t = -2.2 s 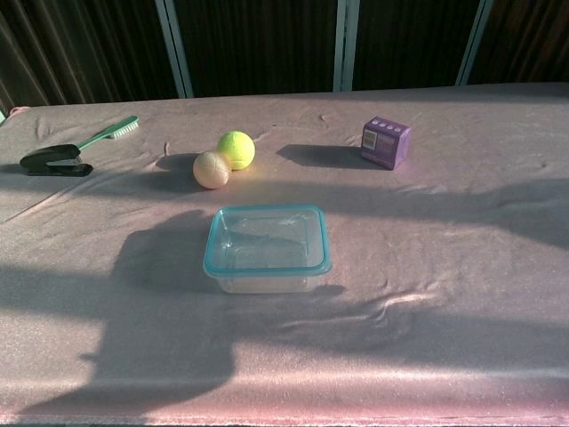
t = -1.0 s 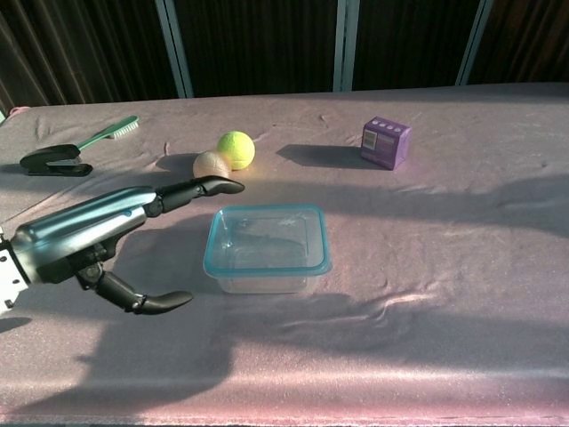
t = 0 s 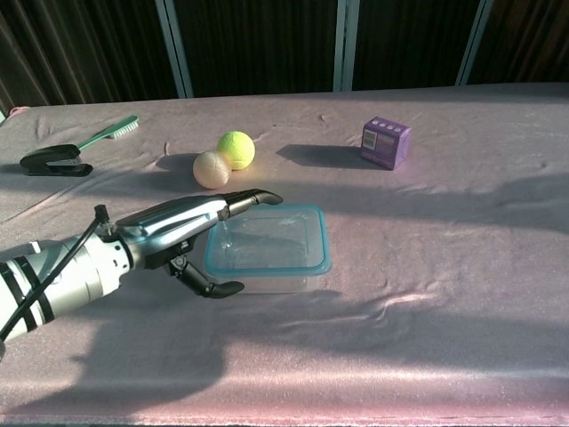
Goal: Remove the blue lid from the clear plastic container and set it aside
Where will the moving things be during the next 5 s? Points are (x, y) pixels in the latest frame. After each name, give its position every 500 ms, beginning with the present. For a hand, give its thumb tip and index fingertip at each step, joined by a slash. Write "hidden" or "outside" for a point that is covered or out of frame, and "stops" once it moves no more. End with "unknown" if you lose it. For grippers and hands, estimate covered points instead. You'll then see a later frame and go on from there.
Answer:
blue plastic lid: (268, 239) (272, 240) (295, 256) (314, 266) (315, 264) (309, 262) (306, 260) (302, 260) (299, 260) stops
clear plastic container: (269, 251) (272, 253) (295, 267) (313, 277) (314, 276) (309, 273) (305, 271) (302, 271) (299, 270) stops
left robot hand: (243, 286)/(282, 200) (251, 290)/(286, 206) (271, 307)/(308, 221) (289, 318)/(328, 234) (291, 315)/(328, 233) (286, 313)/(322, 230) (283, 311)/(317, 230) (279, 310)/(314, 230) (276, 310)/(312, 229) stops
right robot hand: outside outside outside (530, 291)/(465, 208) (425, 322)/(377, 271) (396, 309)/(355, 273) (378, 306)/(345, 278) (365, 303)/(338, 279) (355, 303)/(330, 280) (346, 304)/(321, 281) (342, 301)/(319, 277)

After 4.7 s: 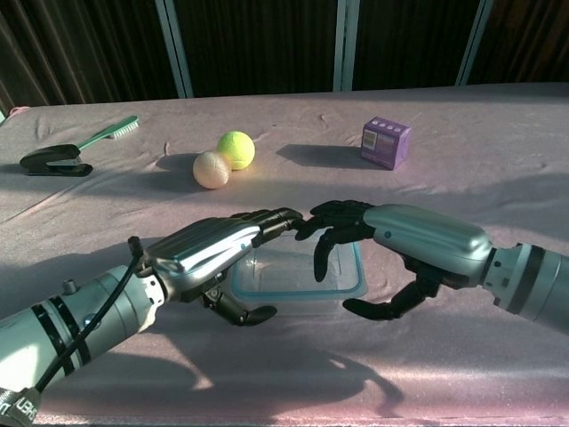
blue plastic lid: (298, 259) (296, 258) (296, 256) (297, 254) (296, 254) (292, 253) (291, 251) (295, 243) (302, 225) (311, 216) (342, 194)
clear plastic container: (298, 270) (296, 269) (295, 267) (295, 266) (293, 266) (290, 265) (290, 267) (295, 268) (299, 256) (299, 261) (288, 265)
left robot hand: (275, 310)/(309, 229) (273, 309)/(309, 228) (273, 309)/(308, 228) (271, 309)/(307, 228) (269, 309)/(306, 229) (264, 310)/(303, 229) (262, 313)/(302, 230) (264, 313)/(306, 224) (264, 297)/(306, 201) (258, 295)/(301, 202) (244, 295)/(291, 197)
right robot hand: (344, 303)/(319, 280) (341, 299)/(318, 275) (342, 294)/(320, 268) (347, 288)/(324, 262) (348, 282)/(325, 257) (344, 272)/(325, 249) (336, 261)/(325, 244) (330, 249)/(336, 241) (336, 236)/(356, 230) (346, 225)/(368, 218) (380, 196)/(401, 190)

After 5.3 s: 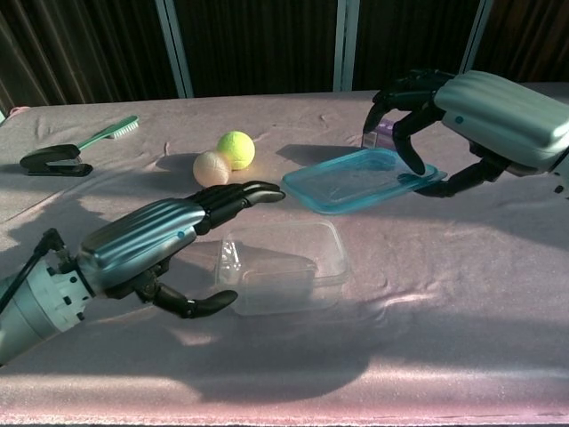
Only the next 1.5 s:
blue plastic lid: (361, 181) (413, 211) (416, 237) (415, 245)
left robot hand: (236, 294)/(284, 195) (181, 301)/(229, 207) (111, 291)/(157, 197) outside
right robot hand: (400, 179)/(421, 173) (446, 216)/(464, 209) (475, 260)/(440, 210) outside

